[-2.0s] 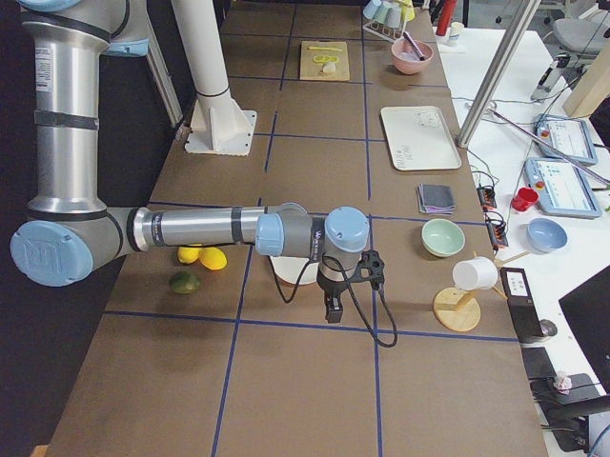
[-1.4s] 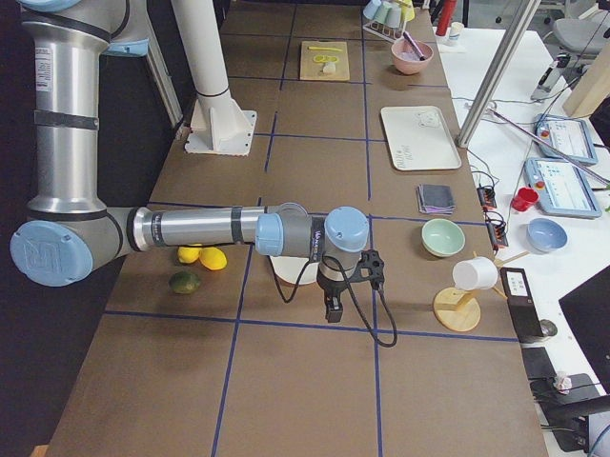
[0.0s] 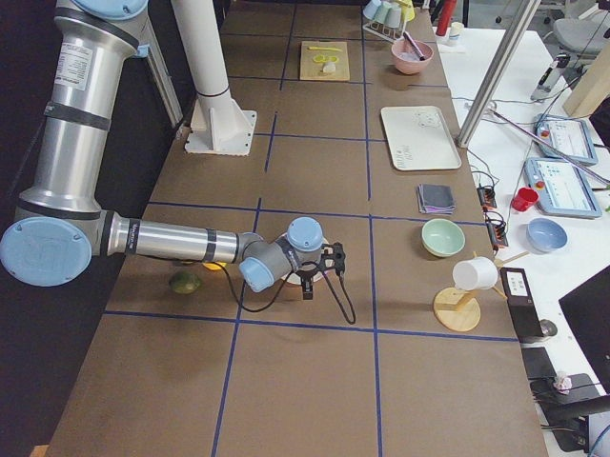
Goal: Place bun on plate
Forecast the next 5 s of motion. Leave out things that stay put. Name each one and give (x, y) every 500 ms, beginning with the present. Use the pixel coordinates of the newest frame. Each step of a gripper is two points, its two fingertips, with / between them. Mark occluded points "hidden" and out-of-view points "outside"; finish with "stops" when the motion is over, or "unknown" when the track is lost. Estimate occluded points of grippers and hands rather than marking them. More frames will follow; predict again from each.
round cream plate: (298, 259) (300, 258) (308, 235) (320, 198) (332, 161) (335, 136) (332, 129) stops
right gripper: (308, 299)/(308, 290) (305, 298)/(305, 290) (311, 271)/(311, 264) (324, 226)/(324, 221) (336, 181)/(336, 177) (336, 154)/(336, 150) (332, 150)/(333, 146) (341, 160)/(342, 155) (365, 214)/(368, 209) (390, 268)/(394, 263) (384, 294)/(387, 289)

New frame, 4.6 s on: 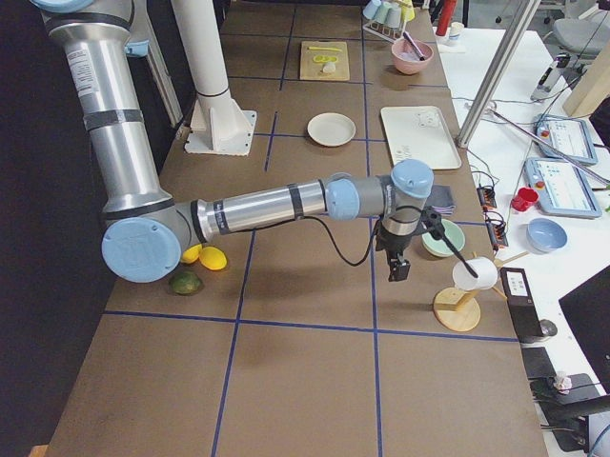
small white bun: (329, 68) (329, 68) (329, 68) (329, 68) (329, 68) (330, 69) (333, 70) (335, 72) (330, 107) (327, 125) (326, 129)
left gripper: outside outside outside (336, 42)/(336, 38) (328, 61)/(328, 57) (326, 72)/(326, 67) (330, 74)/(330, 70) (334, 77)/(334, 72) (329, 111)/(329, 106) (326, 130)/(326, 125) (328, 115)/(328, 109)
right gripper: (396, 281)/(400, 276) (380, 298)/(383, 292) (364, 316)/(366, 309) (351, 329)/(351, 322) stops

